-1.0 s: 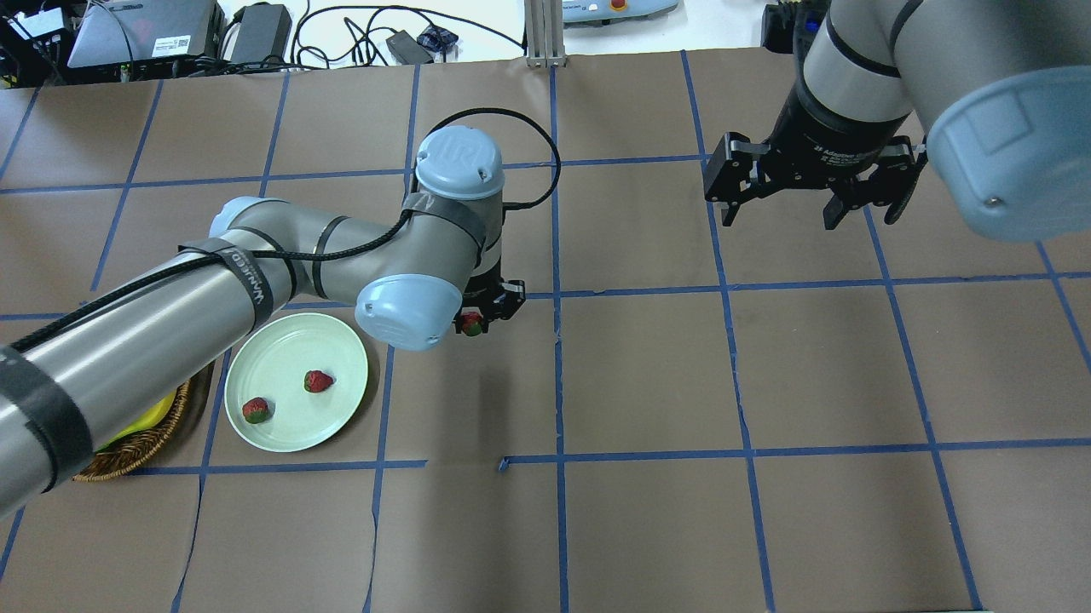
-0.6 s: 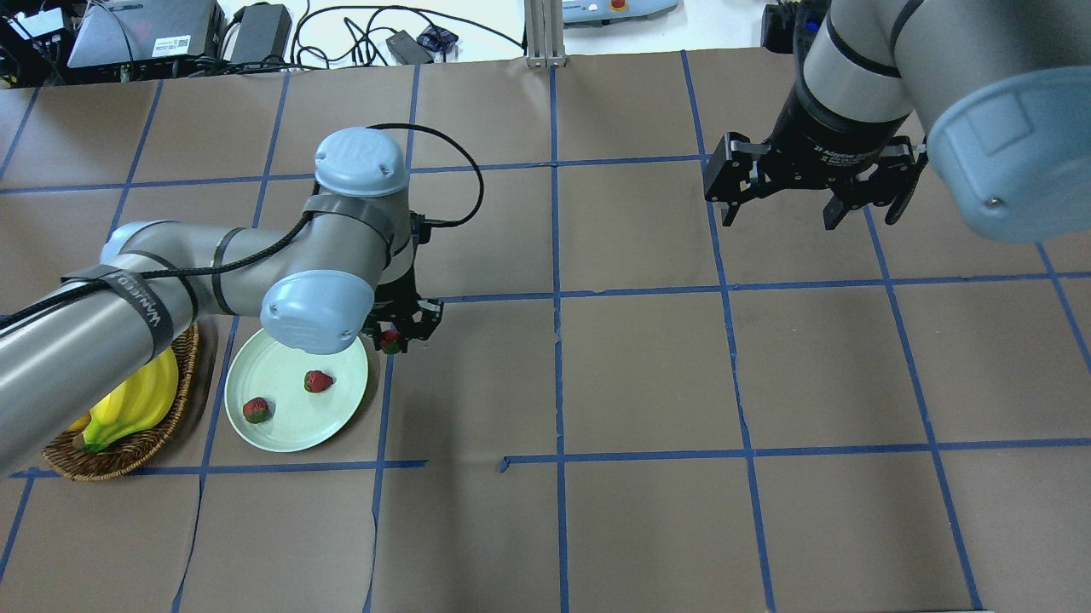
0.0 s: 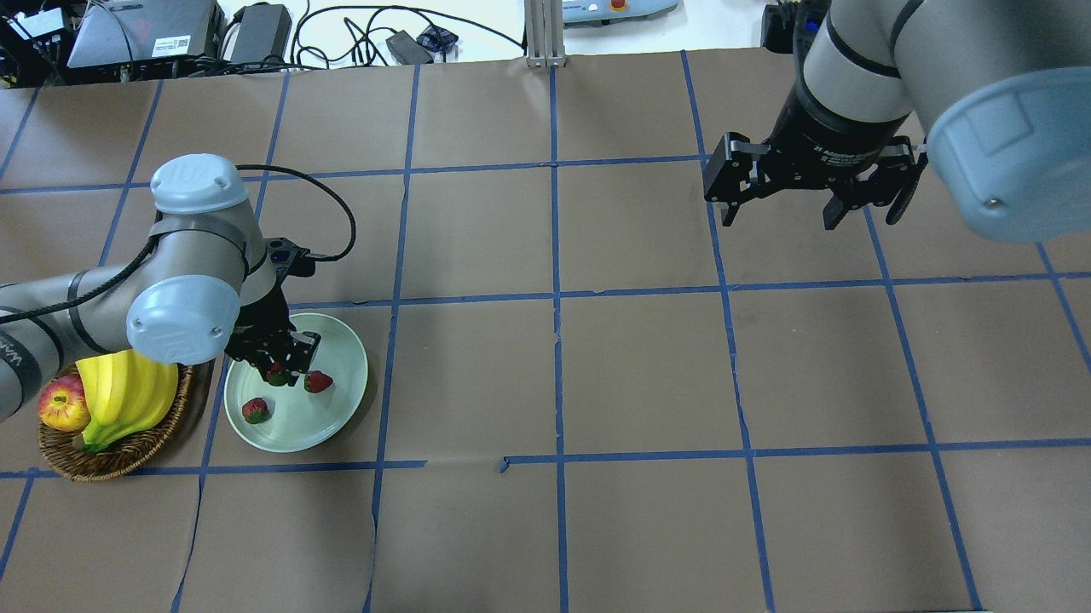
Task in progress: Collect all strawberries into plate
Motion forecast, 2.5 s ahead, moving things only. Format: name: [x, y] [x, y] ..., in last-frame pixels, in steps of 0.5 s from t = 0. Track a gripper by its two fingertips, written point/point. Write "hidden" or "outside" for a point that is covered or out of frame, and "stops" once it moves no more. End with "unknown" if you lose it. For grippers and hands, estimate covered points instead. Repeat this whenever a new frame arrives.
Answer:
red strawberry: [276, 371] [282, 377] [306, 334] stops
robot's left gripper: [277, 385]/[299, 388] [255, 385]/[291, 388] [261, 288]/[329, 292] [310, 206]/[387, 212] [304, 186]/[388, 187] [297, 197]/[382, 195]

